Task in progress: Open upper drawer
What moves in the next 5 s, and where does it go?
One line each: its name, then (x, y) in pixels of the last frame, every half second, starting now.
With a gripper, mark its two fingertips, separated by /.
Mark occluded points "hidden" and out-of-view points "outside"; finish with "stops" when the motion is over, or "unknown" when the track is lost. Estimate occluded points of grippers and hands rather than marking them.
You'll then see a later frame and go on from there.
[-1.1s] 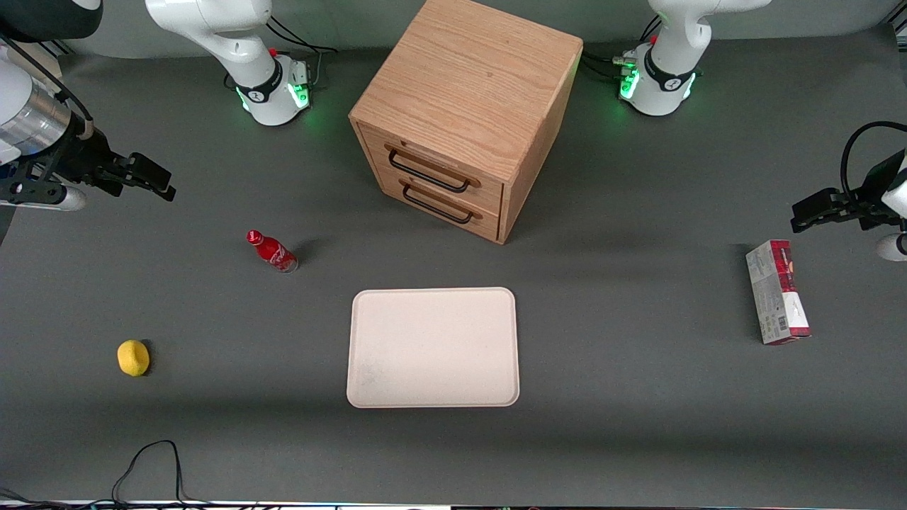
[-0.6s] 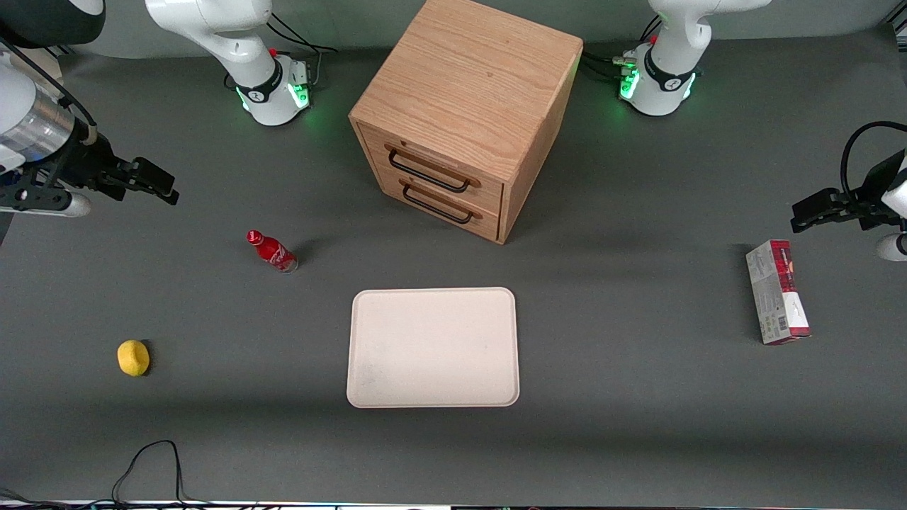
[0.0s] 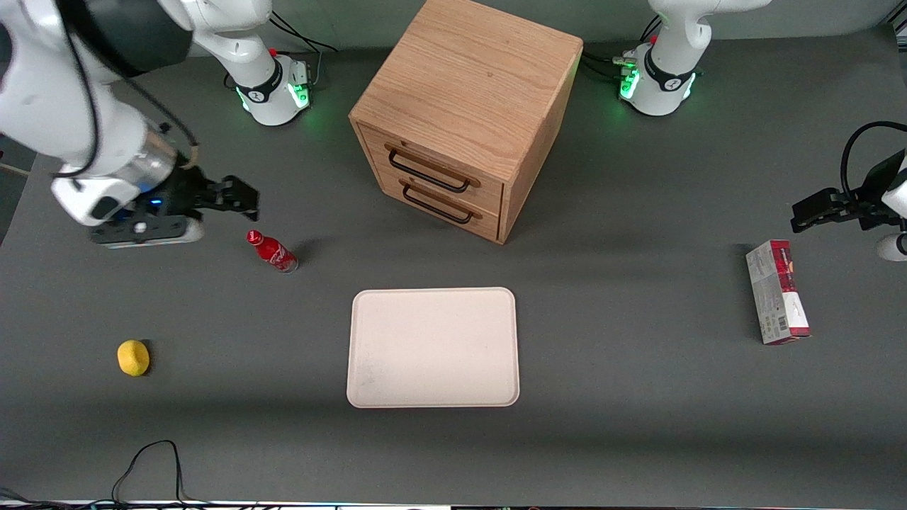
wooden upper drawer with black handle: (456, 113) (456, 113) (456, 113) (456, 113) (456, 113) (456, 113) (456, 113) (453, 120) (449, 128) (445, 136) (431, 165)
gripper: (202, 220)/(254, 216) (299, 204)/(347, 181) (357, 187)/(392, 150) (375, 197)/(400, 156) (383, 204)/(405, 164) (395, 211)/(416, 172) (399, 210)/(420, 172) (404, 207)/(424, 168) (401, 212)/(422, 173) (386, 237)/(407, 199) (364, 267)/(387, 228)

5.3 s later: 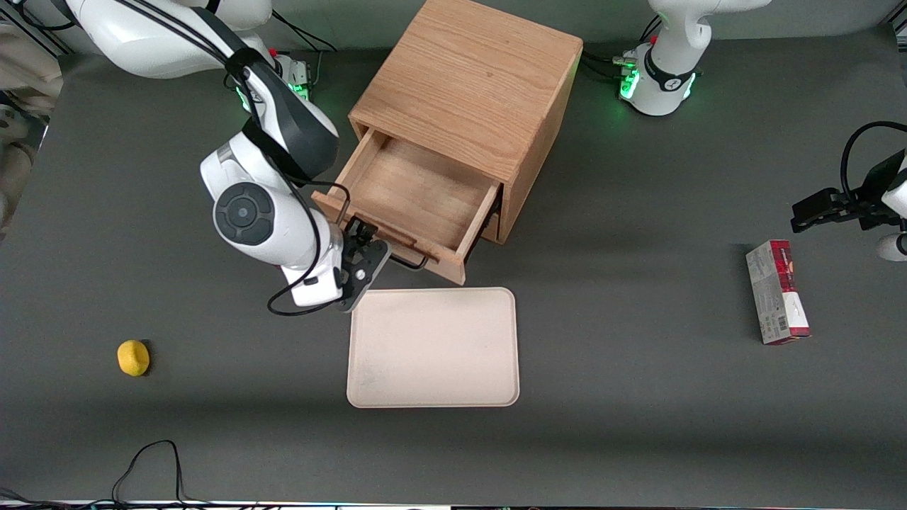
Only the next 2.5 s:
wooden upper drawer with black handle: (422, 181) (410, 205) (404, 216) stops
gripper: (345, 286)/(371, 247) (330, 307)/(358, 268) (306, 326)/(338, 287) (272, 325)/(312, 288) (177, 257)/(232, 242) (134, 199)/(187, 196)

